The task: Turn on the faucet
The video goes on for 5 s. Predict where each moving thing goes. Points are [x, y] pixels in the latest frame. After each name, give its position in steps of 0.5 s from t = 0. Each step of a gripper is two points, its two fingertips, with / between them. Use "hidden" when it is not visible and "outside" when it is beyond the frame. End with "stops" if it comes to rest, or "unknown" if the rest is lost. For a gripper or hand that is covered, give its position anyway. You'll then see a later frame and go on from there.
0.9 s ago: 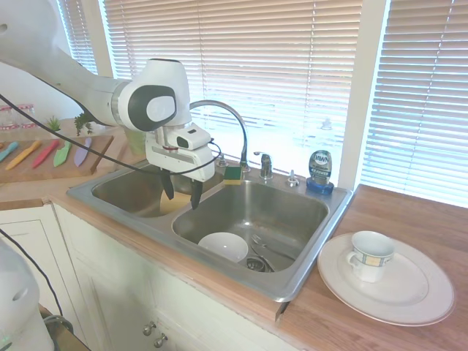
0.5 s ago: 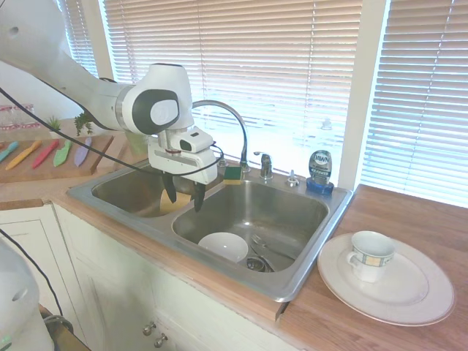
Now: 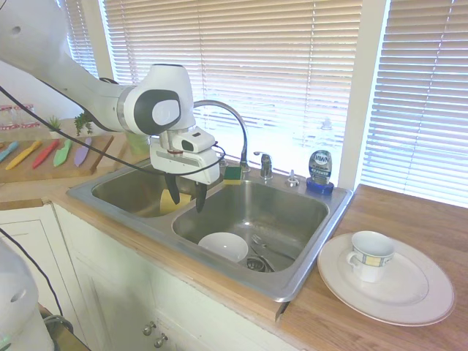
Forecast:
gripper: [202, 211]/[180, 203] [198, 209]/[185, 204] [194, 205]/[191, 204] [215, 190]/[211, 189] [247, 168]/[247, 168] [255, 161]/[255, 161] [260, 155]/[260, 155] [266, 146]/[266, 146] [265, 151]/[265, 151] [251, 176]/[251, 176] [231, 181]/[231, 181]

